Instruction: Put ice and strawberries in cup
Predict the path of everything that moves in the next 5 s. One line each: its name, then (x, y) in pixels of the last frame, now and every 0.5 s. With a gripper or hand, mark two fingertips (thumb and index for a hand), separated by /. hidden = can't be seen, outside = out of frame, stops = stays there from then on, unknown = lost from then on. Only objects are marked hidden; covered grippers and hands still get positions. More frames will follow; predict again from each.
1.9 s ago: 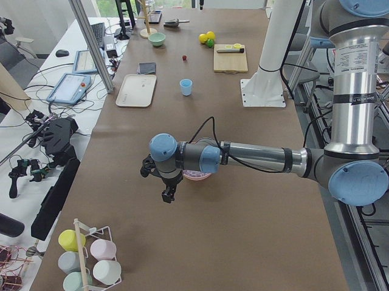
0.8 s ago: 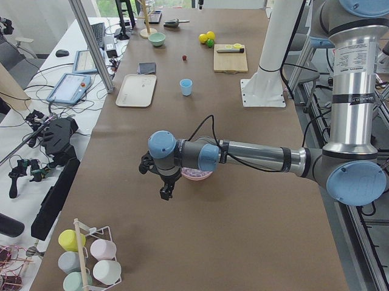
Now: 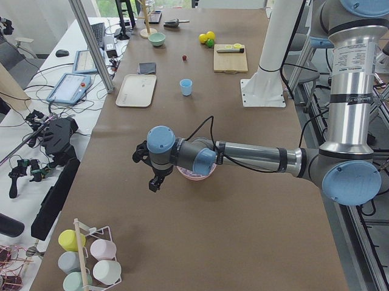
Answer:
clear ice cube: hidden hidden hidden (191, 170) (191, 170) (191, 170) (191, 170) (191, 170) (191, 168) (191, 166) (190, 162)
robot's left gripper: (158, 188)/(170, 171) (148, 173)/(161, 157) (166, 167)/(174, 151) (179, 166)/(185, 151) (184, 165)/(191, 152) (187, 166)/(194, 154) (188, 170)/(195, 157) (190, 169)/(196, 159) (190, 168)/(196, 158) (191, 167)/(196, 159) (193, 166)/(196, 161)

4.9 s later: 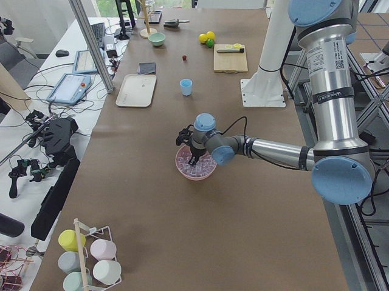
clear ice cube: (191, 165) (183, 147) (175, 128) (167, 110) (174, 96) (182, 87) hidden hidden hidden hidden hidden
robot's left gripper: (192, 167)/(196, 160) (190, 163)/(193, 158) (174, 145)/(177, 140) (167, 112)/(170, 107) (174, 94)/(176, 89) (181, 83)/(182, 79) (185, 82)/(185, 78) (185, 83)/(186, 76) (184, 89)/(185, 77) (181, 104)/(185, 92) (176, 133)/(182, 121)

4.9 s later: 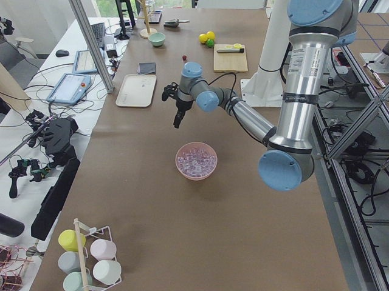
robot's left gripper: (176, 128)/(182, 116) (177, 152)/(185, 140) (181, 168)/(189, 156) (187, 168)/(194, 155) (192, 171)/(198, 159) (193, 173)/(200, 160) (193, 172)/(199, 160) (193, 173)/(199, 161) (194, 173)/(199, 162) (195, 170)/(197, 166) (195, 169)/(197, 164)

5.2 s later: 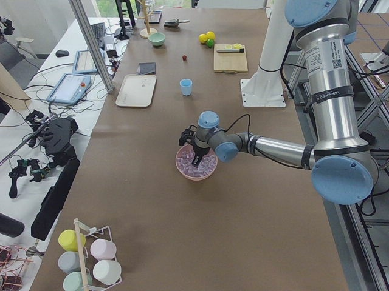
clear ice cube: (194, 165) (184, 146) (174, 127) (177, 108) (182, 89) hidden hidden hidden hidden hidden hidden
robot's left gripper: (195, 166)/(198, 162) (186, 153)/(188, 148) (175, 128)/(177, 123) (178, 97)/(180, 92) (182, 85)/(183, 80) (185, 81)/(186, 77) (186, 83)/(187, 76) (184, 88)/(186, 76) (180, 102)/(183, 89) (176, 126)/(183, 114) (180, 155)/(189, 143)

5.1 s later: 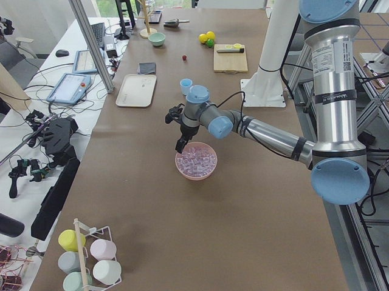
clear ice cube: (194, 172) (194, 172) (194, 172) (194, 172) (194, 172) (194, 172) (194, 172) (194, 172) (193, 171) (190, 167) (186, 155)
human hand: outside (3, 167)/(7, 172) (5, 167)/(9, 172) (8, 167)/(11, 172) (10, 168)/(13, 172) (9, 169)/(14, 173) (8, 170)/(14, 174) stops
robot's left gripper: (180, 158)/(190, 145) (182, 167)/(192, 155) (186, 165)/(197, 154) (189, 168)/(200, 156) (191, 170)/(202, 158) (194, 170)/(202, 161) (194, 172)/(203, 164) (196, 173)/(203, 166) (197, 172)/(202, 168) (197, 169)/(202, 165) (188, 158)/(192, 153)

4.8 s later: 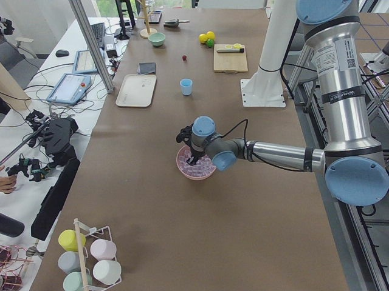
clear ice cube: (188, 164) (184, 142) (180, 120) (175, 98) hidden hidden hidden hidden hidden hidden hidden
human hand: (4, 166)/(16, 176) (5, 168)/(17, 176) (6, 169)/(17, 176) (7, 170)/(17, 176) (6, 175)/(16, 178) (5, 179)/(14, 181) (5, 180)/(13, 181) (6, 172)/(12, 174) outside outside outside
robot's left gripper: (194, 165)/(199, 160) (178, 144)/(182, 139) (172, 112)/(175, 107) (180, 93)/(181, 88) (183, 84)/(184, 79) (184, 83)/(185, 78) (183, 82)/(184, 77) (183, 84)/(184, 76) (181, 90)/(183, 77) (171, 113)/(177, 101) (160, 156)/(170, 142)

